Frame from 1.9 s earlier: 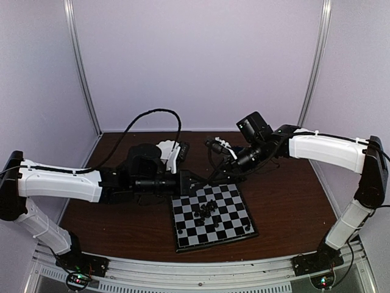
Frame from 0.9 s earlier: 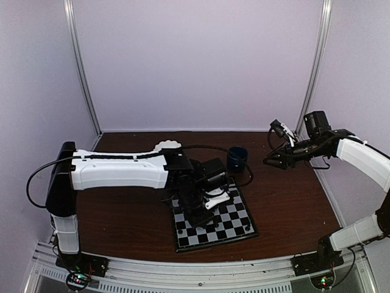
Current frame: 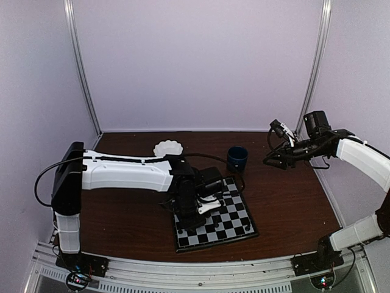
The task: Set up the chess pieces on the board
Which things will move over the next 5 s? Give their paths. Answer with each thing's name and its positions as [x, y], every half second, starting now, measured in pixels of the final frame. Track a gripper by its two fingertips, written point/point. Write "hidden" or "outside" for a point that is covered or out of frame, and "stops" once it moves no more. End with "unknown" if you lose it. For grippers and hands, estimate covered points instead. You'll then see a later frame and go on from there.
black chess pawn: hidden hidden hidden hidden hidden hidden hidden hidden [212, 199] [221, 183] [221, 179]
left gripper: [192, 231]/[190, 231] [193, 232]/[190, 233] [194, 232]/[191, 233] [197, 231]/[191, 233] [199, 229]/[193, 230] [202, 226]/[195, 228] [202, 225]/[197, 226] [204, 218]/[201, 219] [213, 197]/[210, 199] [221, 182]/[219, 184] [221, 179]/[219, 182]
right gripper: [263, 160]/[264, 163] [263, 160]/[264, 163] [263, 160]/[264, 163] [263, 160]/[264, 163] [262, 160]/[264, 163] [262, 160]/[263, 163] [262, 161]/[263, 164] [261, 160]/[262, 163] [249, 162]/[251, 166] [223, 177]/[227, 182] [222, 176]/[224, 179]

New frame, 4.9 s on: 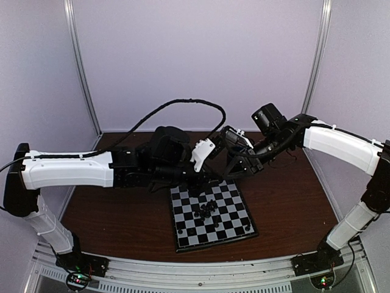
black chess pawn: [221, 179] [221, 179] [215, 191] [209, 218] [204, 230] stops
left gripper: [221, 179]/[219, 181] [222, 178]/[218, 184] [191, 163]/[185, 169] [165, 161]/[160, 166] [154, 161]/[149, 166] [154, 161]/[149, 167] [156, 164]/[150, 170] [173, 170]/[167, 178] [211, 209]/[204, 213] [223, 223]/[216, 226] [222, 225]/[217, 227]
right gripper: [222, 176]/[224, 179] [221, 175]/[223, 178] [214, 188]/[216, 190] [208, 216]/[211, 218] [203, 228]/[206, 229] [200, 228]/[204, 229] [200, 229]/[205, 230] [227, 196]/[233, 199] [251, 180]/[256, 183] [256, 178]/[260, 181] [256, 178]/[260, 181]

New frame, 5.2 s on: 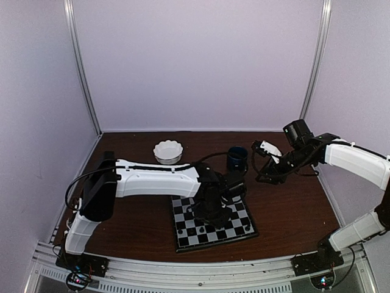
tall black chess piece: hidden hidden [218, 203] [223, 195] [224, 192] [226, 192] [223, 205] [213, 231] [211, 234] stops
left gripper: [221, 225]/[218, 226] [220, 215]/[217, 217] [220, 202]/[217, 204] [225, 196]/[222, 199] [226, 194]/[223, 197] [216, 194]/[211, 200] [192, 188]/[186, 196] [168, 174]/[159, 182] [165, 174]/[157, 182] [167, 177]/[158, 185] [179, 189]/[171, 197]
right gripper: [255, 178]/[260, 181] [253, 169]/[256, 173] [245, 163]/[247, 166] [225, 181]/[229, 185] [221, 186]/[224, 189] [224, 188]/[226, 190] [222, 202]/[225, 204] [212, 229]/[215, 231] [210, 233]/[213, 234] [209, 230]/[215, 232] [233, 202]/[238, 204]

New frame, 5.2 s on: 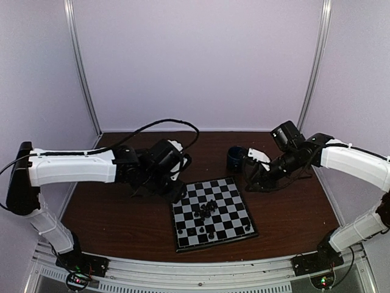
black chess rook: [197, 214] [197, 214] [197, 214] [197, 213] [195, 213] [186, 212] [179, 237] [181, 240] stops
left gripper: [185, 195]/[177, 202] [200, 208]/[194, 211] [200, 210]/[194, 211] [199, 211]/[194, 212] [197, 211]/[194, 212] [187, 211]/[184, 212] [180, 236]/[177, 237] [182, 239]/[179, 240] [185, 240]/[181, 242] [188, 237]/[181, 239] [201, 209]/[195, 211]
right gripper: [245, 187]/[250, 190] [248, 180]/[252, 183] stops

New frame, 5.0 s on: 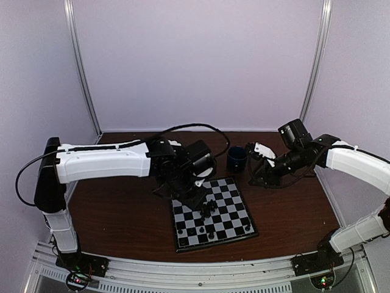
black chess pawn: [203, 218] [203, 218] [203, 218] [203, 218] [203, 219] [208, 224] [210, 228] stops
left gripper: [200, 209]/[194, 211] [207, 216]/[201, 217] [206, 217]/[201, 218] [204, 218]/[201, 218] [205, 219]/[202, 219] [209, 224]/[206, 224] [211, 227]/[207, 227] [213, 227]/[207, 228] [212, 218]/[205, 220] [211, 213]/[204, 214] [210, 212]/[205, 213]

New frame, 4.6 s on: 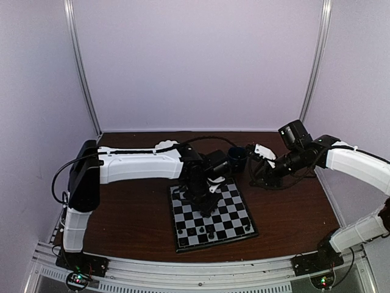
black chess bishop: hidden hidden [210, 206] [218, 216] [221, 225] [211, 230] [202, 234] [201, 236] stops
left gripper: [211, 212]/[204, 214] [210, 212]/[206, 212] [211, 208]/[208, 209] [220, 214]/[217, 215] [222, 223]/[219, 224] [213, 228]/[210, 229] [203, 232]/[200, 234] [203, 234]/[199, 235] [203, 236]/[200, 237] [204, 234]/[199, 235] [205, 218]/[198, 220]

